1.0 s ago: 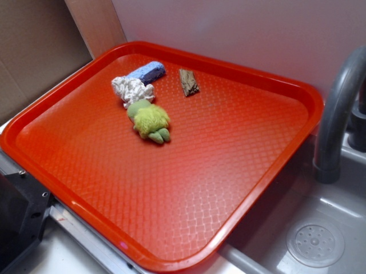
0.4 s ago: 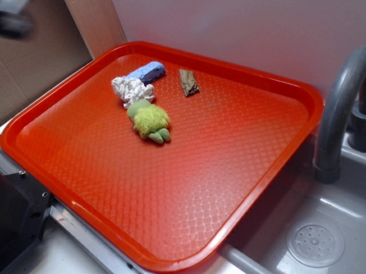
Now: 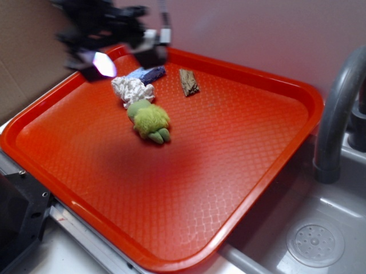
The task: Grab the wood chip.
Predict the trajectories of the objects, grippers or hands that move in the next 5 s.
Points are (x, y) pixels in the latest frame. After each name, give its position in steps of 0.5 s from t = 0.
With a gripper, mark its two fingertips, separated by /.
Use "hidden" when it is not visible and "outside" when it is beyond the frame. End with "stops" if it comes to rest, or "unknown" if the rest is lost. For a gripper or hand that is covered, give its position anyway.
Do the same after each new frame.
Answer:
brown wood chip: (189, 82) (189, 82) (189, 82) (198, 76) (200, 75) (200, 75) (184, 83) (181, 85) stops
crumpled white paper: (133, 91) (132, 91) (132, 90) (130, 90) (130, 90) (130, 90) (130, 90) (75, 126) (68, 132) stops
green plush toy: (149, 121) (149, 121) (149, 121) (149, 121) (149, 121) (150, 121) (150, 121) (145, 126) stops
robot's right gripper: (111, 71)/(154, 61) (166, 83)/(205, 74) (161, 82)/(198, 74) (173, 76)/(209, 70) (178, 77)/(214, 75) (181, 79)/(217, 77) (159, 95)/(192, 96) (138, 105)/(171, 109) (145, 94)/(179, 92) (144, 67)/(174, 71) (160, 41)/(172, 63)

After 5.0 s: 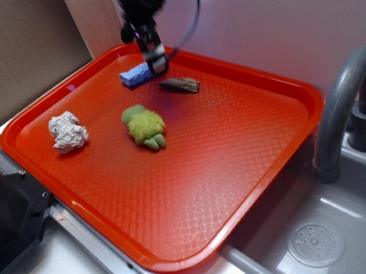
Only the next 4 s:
brown wood chip: (180, 86) (180, 86) (181, 86) (181, 86) (182, 87) (185, 84) (182, 86) (169, 97) (157, 107)
green plush toy: (144, 127) (144, 127) (141, 130) (141, 131) (143, 131) (143, 131) (141, 132) (138, 135) (134, 138)
robot's right gripper: (160, 41)/(172, 63) (186, 72)/(173, 100) (190, 75)/(175, 103) (198, 75)/(184, 103) (204, 74)/(191, 102) (204, 81)/(197, 99) (203, 85)/(197, 101) (196, 96)/(190, 112) (180, 103)/(173, 118)

